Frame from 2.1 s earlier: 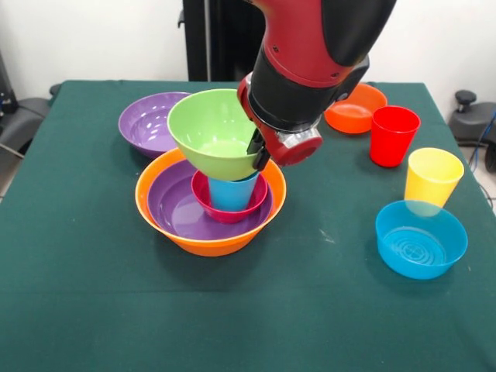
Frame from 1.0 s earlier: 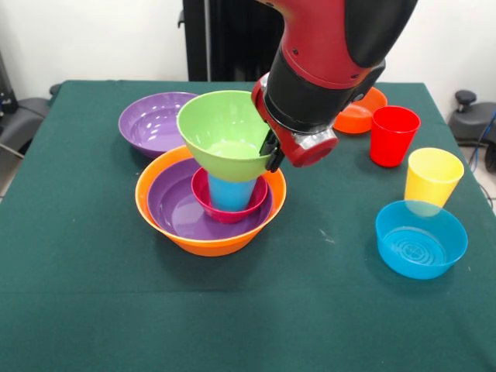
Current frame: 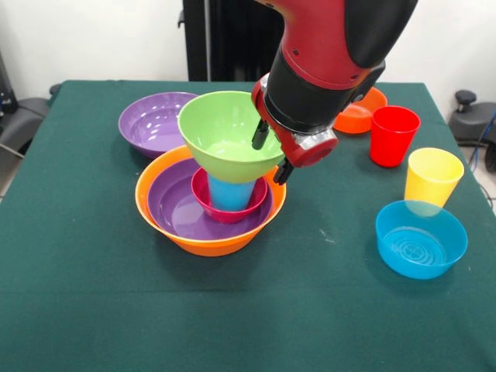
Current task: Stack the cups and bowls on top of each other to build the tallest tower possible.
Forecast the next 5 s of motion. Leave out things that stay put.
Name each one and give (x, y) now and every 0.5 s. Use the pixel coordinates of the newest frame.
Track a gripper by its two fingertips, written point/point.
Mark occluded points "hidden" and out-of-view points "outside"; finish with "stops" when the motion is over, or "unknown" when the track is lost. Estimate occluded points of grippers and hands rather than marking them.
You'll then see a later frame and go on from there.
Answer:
robot gripper: (257, 147)/(279, 181) (257, 147)/(279, 181) (257, 146)/(280, 180) (258, 143)/(281, 178) (267, 129)/(290, 165) (287, 110)/(313, 147) (305, 93)/(336, 131) (302, 67)/(336, 106) (286, 47)/(324, 86) (279, 38)/(322, 76) (263, 48)/(306, 84)

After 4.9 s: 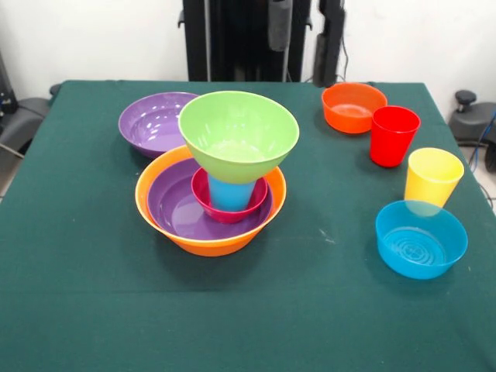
robot gripper: (277, 49)/(324, 85) (204, 43)/(236, 81) (160, 9)/(177, 42) (109, 1)/(118, 16) (92, 3)/(98, 17) (109, 22)/(119, 46) (138, 48)/(149, 70) (147, 67)/(157, 88) (145, 78)/(155, 100) (148, 88)/(159, 110) (152, 94)/(163, 115)

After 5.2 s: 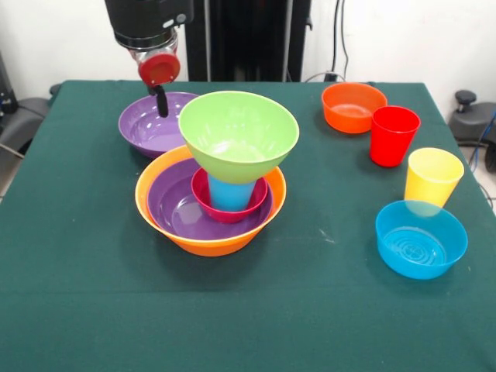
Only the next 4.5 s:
shallow purple bowl: (166, 126) (166, 126) (166, 126) (166, 126) (166, 126) (166, 126) (161, 124) (150, 121) stops
robot gripper: (153, 95)/(164, 116) (155, 95)/(167, 117) (158, 96)/(170, 118) (152, 90)/(163, 111) (144, 85)/(154, 105) (140, 90)/(150, 110) (146, 103)/(156, 122) (154, 109)/(165, 128) (153, 107)/(164, 126) (144, 102)/(155, 120)

